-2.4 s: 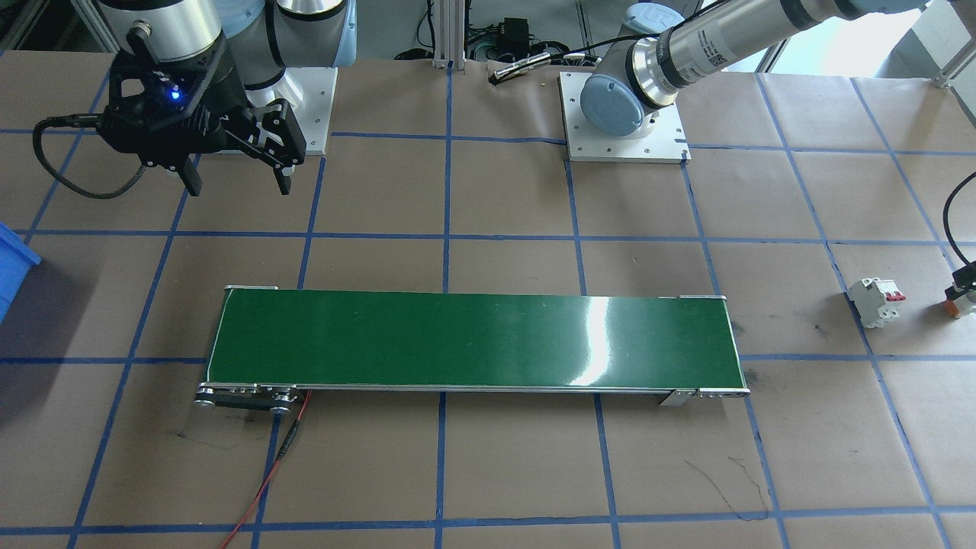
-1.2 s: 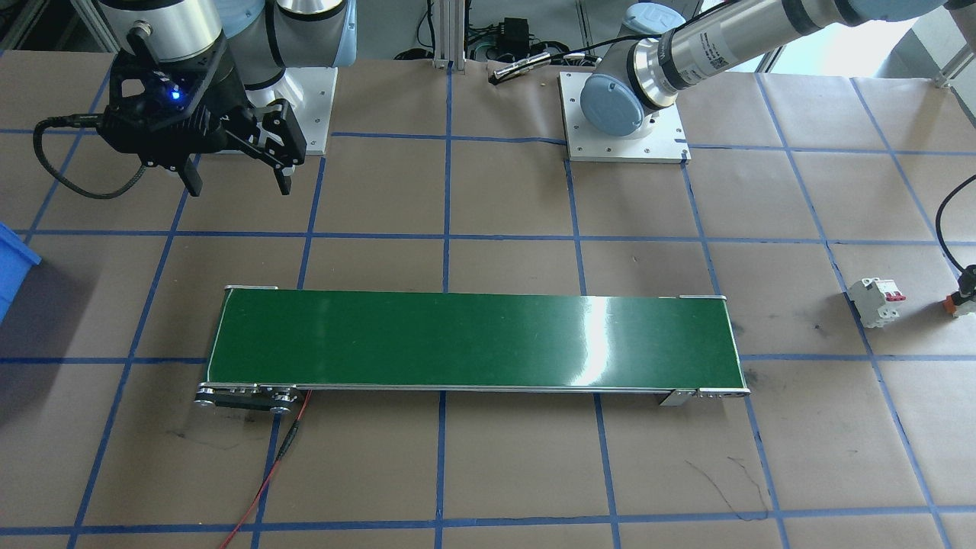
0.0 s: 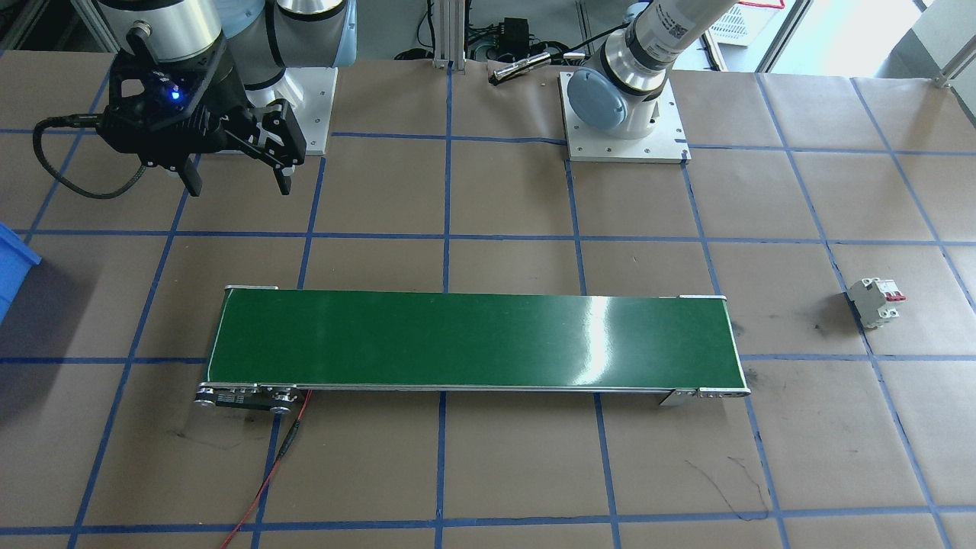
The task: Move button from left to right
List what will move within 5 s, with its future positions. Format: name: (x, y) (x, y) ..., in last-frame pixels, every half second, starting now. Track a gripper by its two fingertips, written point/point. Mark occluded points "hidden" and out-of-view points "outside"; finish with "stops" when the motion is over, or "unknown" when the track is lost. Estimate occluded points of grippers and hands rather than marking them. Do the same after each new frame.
green push button with white and orange base: hidden (843, 258) (785, 273) (727, 292) (706, 310) (687, 327) (683, 331) (678, 336) (662, 339) (631, 339) (597, 338)
left gripper: (195, 194)/(285, 194) (195, 194)/(285, 194) (195, 194)/(285, 194) (195, 194)/(285, 194) (195, 194)/(285, 194) (195, 194)/(285, 194) (195, 194)/(285, 193) (195, 194)/(285, 192) (196, 194)/(286, 193) (199, 196)/(288, 194) (207, 210)/(294, 208)
right gripper: outside (842, 250)/(849, 265) (784, 265)/(792, 282) (726, 284)/(735, 302) (707, 301)/(714, 320) (689, 316)/(695, 338) (685, 320)/(690, 342) (681, 324)/(685, 347) (685, 329)/(688, 351) (699, 334)/(702, 356) (705, 328)/(707, 349)

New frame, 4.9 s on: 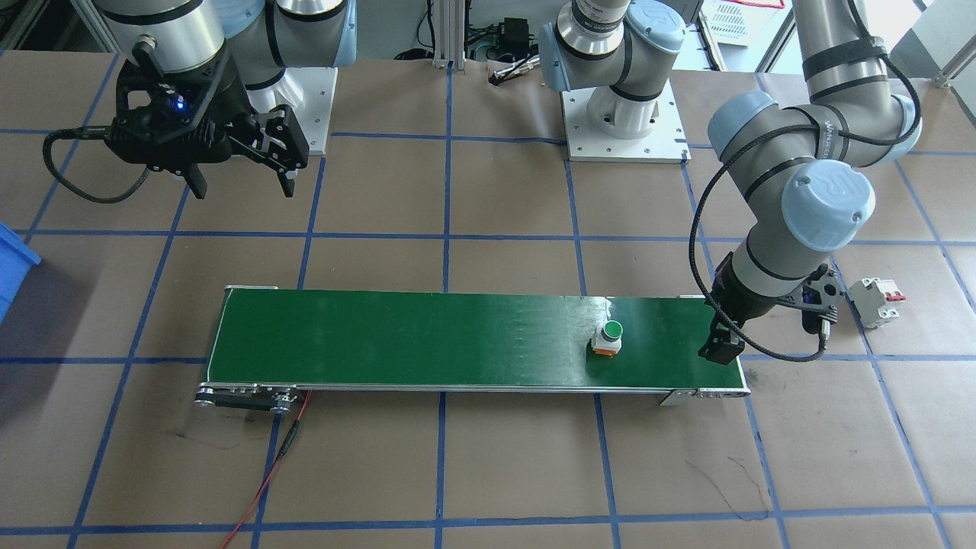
green push button with white and orange base: (607, 339) (562, 338) (519, 337) (475, 337) (428, 336) (382, 334) (333, 332) (283, 328) (233, 325) (85, 291) (5, 271)
left gripper: (201, 197)/(290, 195) (225, 253)/(307, 250) (244, 295)/(320, 292) (257, 316)/(328, 313) (270, 317)/(338, 315) (283, 318)/(348, 317) (272, 322)/(327, 320) (246, 327)/(288, 324) (220, 332)/(248, 328) (78, 294)/(100, 289) (0, 273)/(18, 267)
right gripper: (711, 339)/(712, 360) (685, 295)/(690, 313) (640, 240)/(678, 243) (598, 190)/(678, 177) (598, 171)/(685, 161) (598, 151)/(691, 146) (596, 144)/(691, 141) (593, 144)/(687, 143) stops

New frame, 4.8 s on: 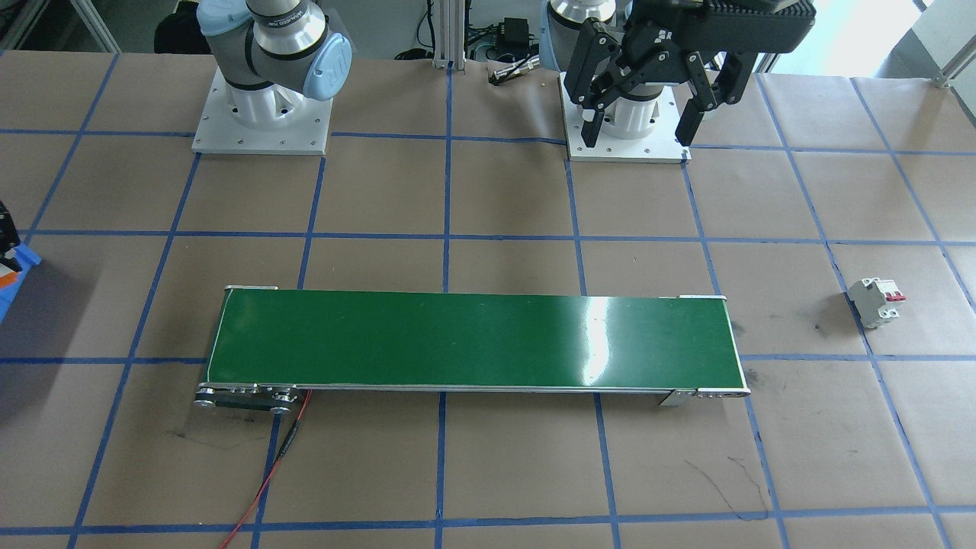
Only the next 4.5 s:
left gripper: (0, 273)/(18, 267) outside outside outside outside outside outside (17, 159)/(98, 165) (119, 163)/(202, 164) (221, 168)/(306, 163)
right gripper: (590, 146)/(683, 146) (588, 148)/(682, 147) (586, 149)/(681, 148) (586, 149)/(680, 147) (586, 147)/(680, 146) (587, 143)/(681, 143) (589, 133)/(684, 132) (595, 124)/(689, 122) (613, 115)/(707, 110) (631, 107)/(725, 98)

